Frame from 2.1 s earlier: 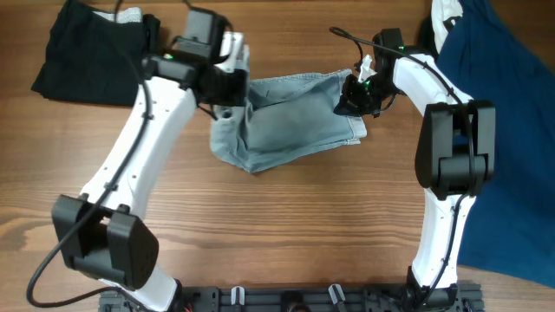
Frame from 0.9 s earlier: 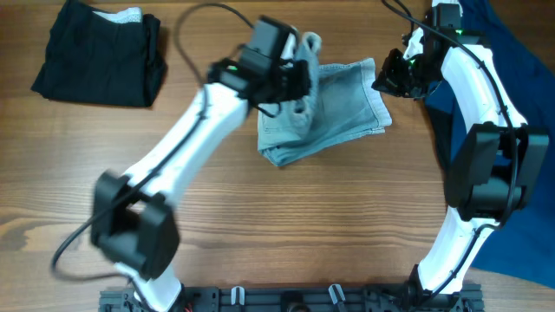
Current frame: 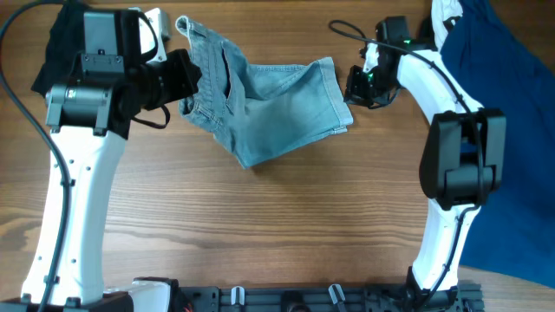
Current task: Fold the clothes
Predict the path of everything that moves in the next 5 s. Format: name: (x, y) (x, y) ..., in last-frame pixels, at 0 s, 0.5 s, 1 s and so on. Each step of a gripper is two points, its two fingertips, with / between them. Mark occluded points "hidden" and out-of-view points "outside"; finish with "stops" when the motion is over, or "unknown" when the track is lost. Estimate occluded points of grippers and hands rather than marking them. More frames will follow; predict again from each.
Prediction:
light blue denim shorts: (265, 101) (270, 102) (292, 103) (299, 107) (301, 107) (245, 88) (231, 84) stops
robot's left gripper: (197, 72)/(198, 72) (220, 65)/(221, 65) (319, 79)/(320, 79) (298, 79)/(336, 73) (265, 133)/(302, 141) (197, 119)/(235, 127) (246, 61)/(284, 79) (252, 86)/(284, 107) (258, 97)/(289, 120) (260, 93)/(288, 113) (264, 99)/(275, 107)
robot's right gripper: (346, 100)/(346, 100) (342, 107)/(342, 107) (342, 107)/(342, 107) (358, 82)/(369, 89) (397, 42)/(420, 57) (397, 45)/(421, 60) (397, 45)/(421, 61) (397, 48)/(421, 63) stops

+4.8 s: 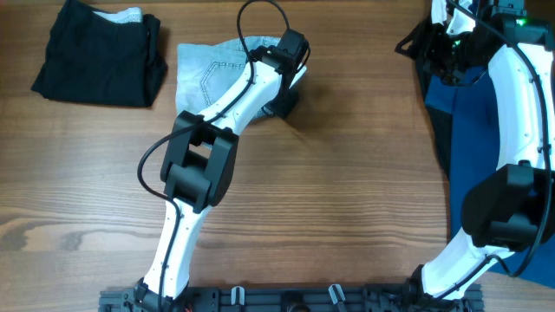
light blue denim shorts: (231, 84) (228, 84) (202, 74) (124, 74) (63, 72) (78, 62) (90, 57) stops
robot's left gripper: (261, 95)/(281, 110) (265, 99)/(267, 101) (204, 36)/(209, 37) (77, 13)/(82, 8) (57, 37)/(59, 32) (86, 21)/(88, 14) (101, 24)/outside (138, 11)/outside stops
robot's right gripper: (397, 49)/(423, 65) (397, 49)/(423, 65) (397, 49)/(422, 65) (397, 52)/(422, 68) (397, 52)/(422, 69) (397, 55)/(424, 70) (399, 50)/(426, 66) (403, 44)/(439, 50) (434, 45)/(492, 44) (441, 29)/(504, 26) (400, 145)/(448, 141)

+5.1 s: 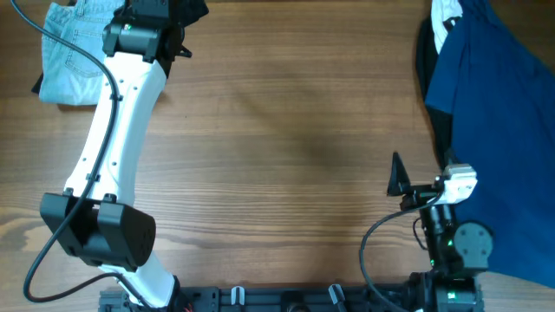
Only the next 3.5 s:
robot's left gripper: (140, 13)/outside (140, 13)/outside (140, 13)/outside (104, 39)/(155, 11) (127, 128)/(174, 120) (151, 161)/(193, 161) (147, 167)/(189, 164) (147, 167)/(189, 164)

